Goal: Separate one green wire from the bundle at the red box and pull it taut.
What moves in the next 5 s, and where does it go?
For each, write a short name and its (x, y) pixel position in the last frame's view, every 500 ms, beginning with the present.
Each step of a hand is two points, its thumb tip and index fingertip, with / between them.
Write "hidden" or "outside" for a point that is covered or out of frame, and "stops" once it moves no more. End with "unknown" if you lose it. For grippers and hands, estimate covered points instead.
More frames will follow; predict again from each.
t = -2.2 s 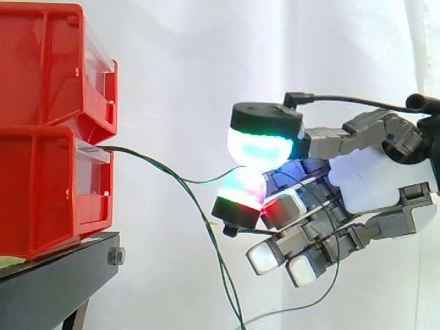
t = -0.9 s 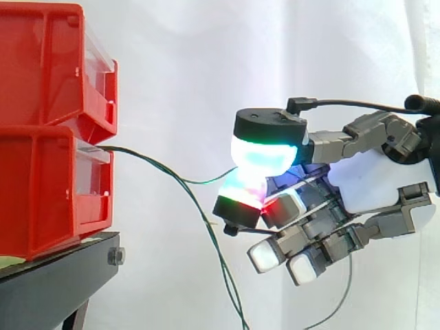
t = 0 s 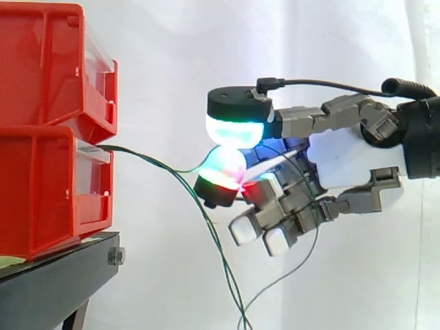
thin green wire: (269, 148) (261, 138) (263, 143) (265, 148) (265, 148) (265, 147) (262, 150) (261, 153) (262, 156) (261, 176) (264, 204)
five-fingered robot hand: (220, 140)/(219, 157) (213, 114)/(214, 148) (215, 127)/(215, 152) (217, 139)/(216, 155) (216, 133)/(217, 153) (217, 137)/(216, 154) (216, 135)/(217, 154) (216, 127)/(217, 157) (217, 123)/(215, 167) (221, 142)/(218, 187) (229, 168)/(222, 213)

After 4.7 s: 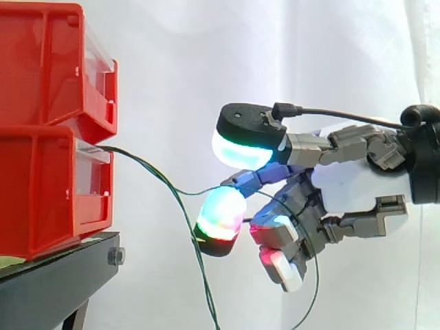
thin green wire: (261, 192) (266, 212) (261, 252) (267, 243) (275, 169) (280, 174) (284, 179) stops
five-fingered robot hand: (225, 157)/(221, 203) (231, 175)/(223, 221) (243, 209)/(230, 256) (245, 214)/(232, 260) (234, 131)/(218, 179) (240, 146)/(229, 182) (245, 162)/(240, 184) (247, 166)/(246, 184) (246, 164)/(248, 183) stops

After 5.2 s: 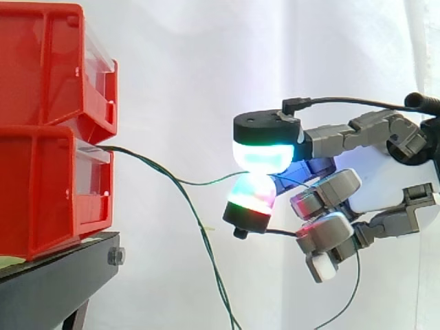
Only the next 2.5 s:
thin green wire: (286, 179) (286, 199) (280, 206) (279, 201) stops
five-fingered robot hand: (246, 164)/(250, 183) (252, 185)/(255, 203) (250, 191)/(249, 208) (247, 185)/(246, 203) stops

